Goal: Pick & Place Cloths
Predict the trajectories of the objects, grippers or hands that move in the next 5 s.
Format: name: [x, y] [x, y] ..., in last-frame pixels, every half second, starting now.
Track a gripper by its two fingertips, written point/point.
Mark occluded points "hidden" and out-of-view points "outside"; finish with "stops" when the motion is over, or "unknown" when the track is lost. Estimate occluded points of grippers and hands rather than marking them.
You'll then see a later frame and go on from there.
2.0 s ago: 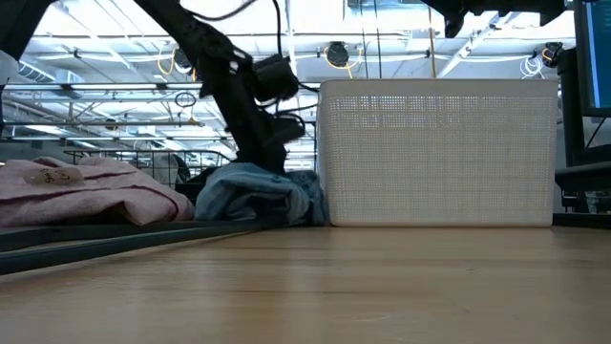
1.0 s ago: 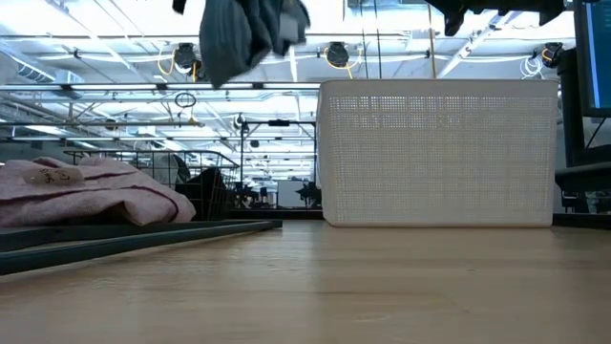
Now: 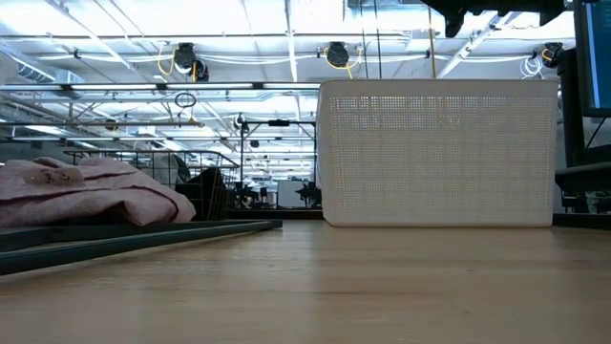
blue cloth: hidden [320, 0] [360, 20] [392, 44] [397, 85] [402, 125] [406, 161] [410, 175] [414, 190] [415, 196] [415, 196]
robot's left gripper: outside outside outside [372, 1]/outside [386, 56]/[388, 54] [388, 98]/[390, 96] [389, 96]/[398, 88] [351, 59]/[366, 51] [283, 71]/[303, 66] [233, 88]/[261, 83] [181, 117]/[214, 120]

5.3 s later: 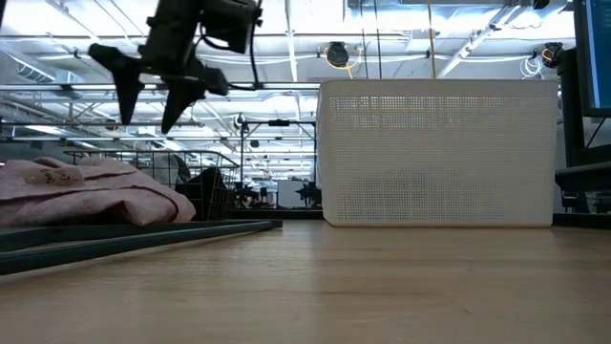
pink towel: [88, 193] [88, 193] [88, 199] [91, 199] [116, 187] [145, 141] [225, 53] [231, 0] [235, 0] [249, 0] [294, 8]
robot's left gripper: [121, 121]/[157, 131] [98, 170]/[137, 179] [92, 229]/[132, 233] [120, 231]/[123, 231] [155, 178]/[157, 177] [176, 106]/[177, 105] [212, 13]/[212, 11] outside outside outside outside
robot's right gripper: outside outside outside outside outside outside outside outside outside outside outside/[483, 0]

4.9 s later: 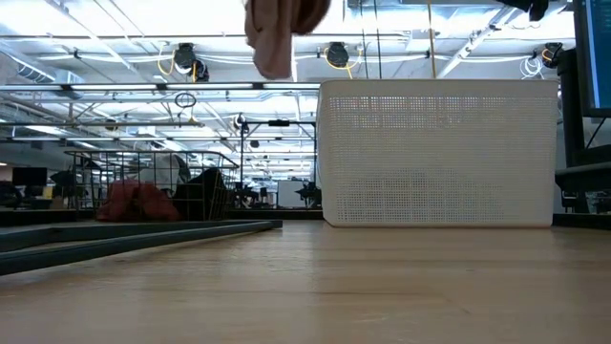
pink towel: [284, 2] [331, 34] [377, 65] [394, 98] [403, 131] [412, 164] stops
robot's left gripper: outside outside [370, 12]/[370, 10] [385, 61]/[386, 60] [395, 99]/[397, 96] [393, 101]/[404, 85] [363, 46]/[374, 31] [305, 57]/[313, 51] [229, 75]/[235, 75] [205, 99]/[212, 100] [213, 133]/[218, 134]
robot's right gripper: outside outside/[483, 0] outside outside outside outside outside outside outside outside outside

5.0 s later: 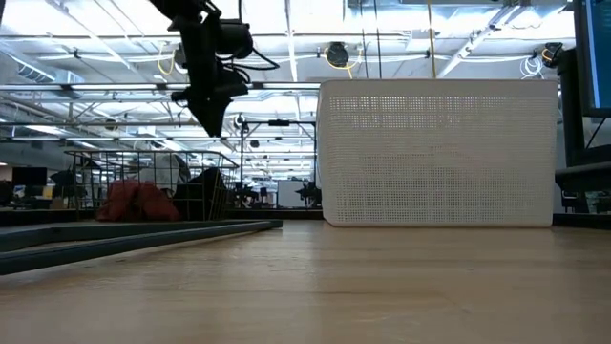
black cloth: [201, 195] [201, 195] [201, 195] [201, 195] [201, 195] [201, 197] [201, 198] [202, 190] [206, 140] [209, 89] [207, 61]
robot's left gripper: [213, 133]/[218, 134] [212, 138]/[221, 137] [206, 155]/[218, 154] [202, 163]/[212, 164] [202, 163]/[213, 164] [203, 174]/[216, 176] [205, 175]/[211, 176] [208, 163]/[208, 163] [200, 97]/[200, 97] [200, 39]/[200, 39] [207, 11]/[207, 11]

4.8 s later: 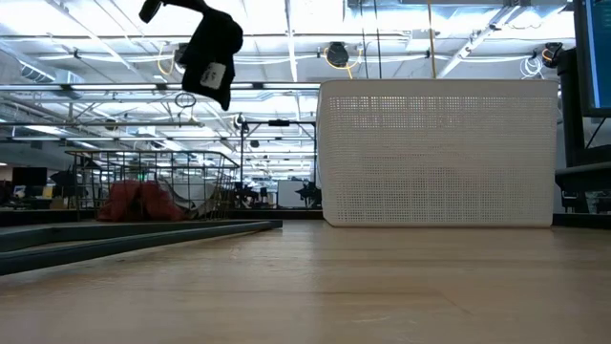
black cloth: [211, 59] [180, 91] [162, 137] [155, 156] [146, 159] [141, 169] stops
robot's left gripper: [207, 10]/[207, 10] [185, 47]/[185, 47] [180, 101]/[180, 101] [138, 112]/[138, 112] [152, 120]/[152, 120] [145, 140]/[145, 140] [143, 140]/[153, 143] [138, 137]/[158, 140] [195, 111]/[215, 106] [179, 125]/[201, 126] [159, 137]/[183, 138]

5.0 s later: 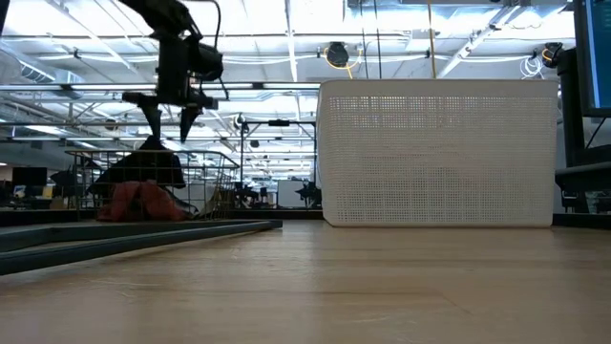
robot's left gripper: [159, 137]/[183, 138] [163, 160]/[187, 158] [219, 83]/[234, 70] [223, 20]/outside outside [213, 1]/outside outside outside outside [171, 19]/outside [160, 52]/[155, 21]
robot's right gripper: outside outside outside outside outside outside outside outside outside [499, 5]/[499, 5] [489, 40]/[489, 40]

